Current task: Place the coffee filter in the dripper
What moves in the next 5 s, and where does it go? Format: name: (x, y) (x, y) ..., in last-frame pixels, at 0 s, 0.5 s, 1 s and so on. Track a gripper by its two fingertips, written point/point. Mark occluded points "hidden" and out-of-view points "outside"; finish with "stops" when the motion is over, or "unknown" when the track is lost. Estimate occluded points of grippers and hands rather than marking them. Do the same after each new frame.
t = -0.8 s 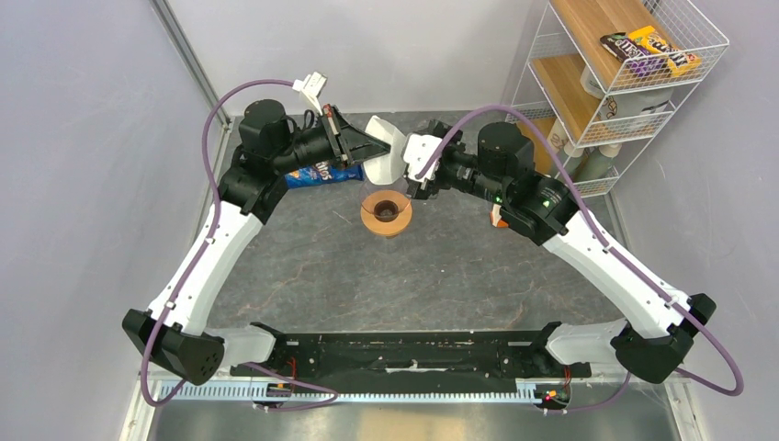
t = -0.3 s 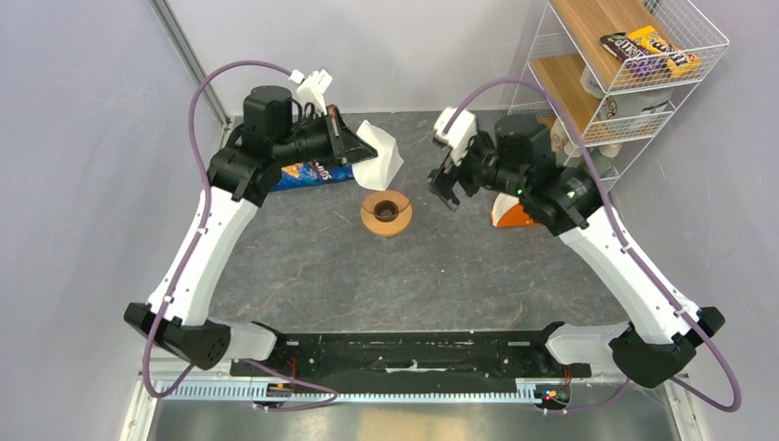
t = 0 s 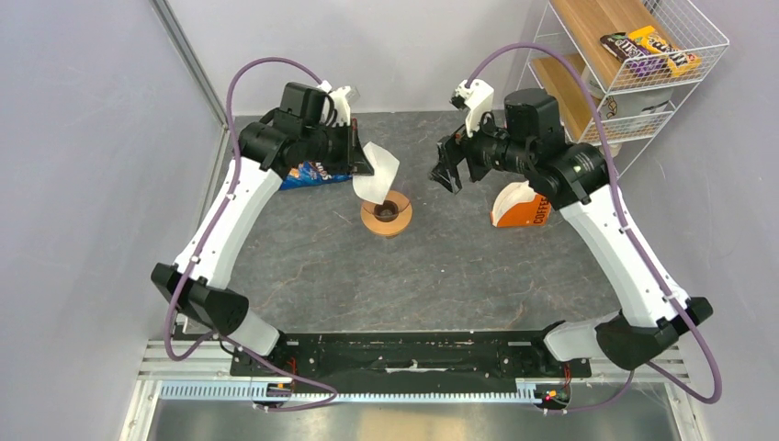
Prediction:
white paper coffee filter: (376, 173) (382, 187) (387, 193) (386, 193) (384, 193) (384, 195) stops
robot's left gripper: (373, 171)/(373, 171) (376, 186)/(376, 186) (364, 177)/(382, 179) (345, 177)/(367, 175) (334, 177)/(359, 171) (315, 165)/(340, 156) stops
robot's right gripper: (430, 173)/(456, 149) (428, 179)/(453, 157) (427, 179)/(451, 157) (408, 177)/(433, 163) (391, 184)/(414, 166) (388, 200)/(409, 179) (389, 209)/(409, 186) (394, 211)/(412, 186) (392, 210)/(410, 185) stops

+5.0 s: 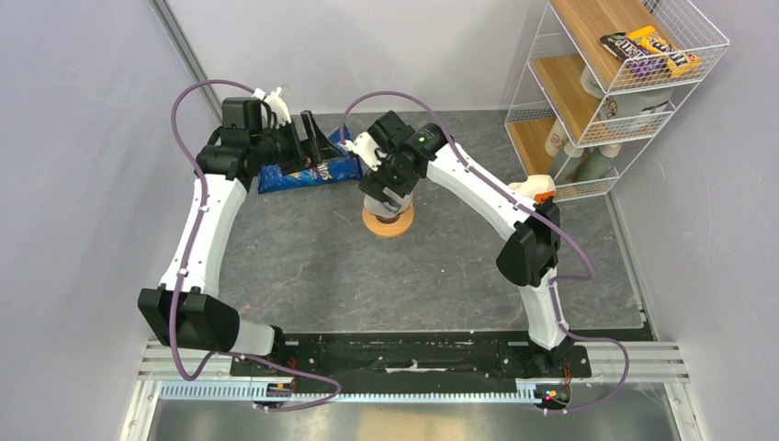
robot's left gripper: (317, 162)/(340, 154) (318, 161)/(341, 152) (316, 160)/(339, 152) (315, 161)/(338, 152) (313, 163)/(336, 154) (312, 163)/(335, 153) (309, 163)/(331, 153) (308, 160)/(330, 149) (308, 160)/(330, 148) (307, 160)/(329, 148) (291, 146)/(319, 143)
robot's right gripper: (391, 208)/(408, 181) (389, 199)/(407, 171) (398, 176)/(404, 164) (388, 199)/(388, 199) (389, 211)/(389, 211) (389, 211)/(389, 211) (389, 213)/(389, 213) (386, 211)/(386, 209) (382, 202)/(382, 200) (383, 188)/(386, 181) (446, 145)/(473, 131)

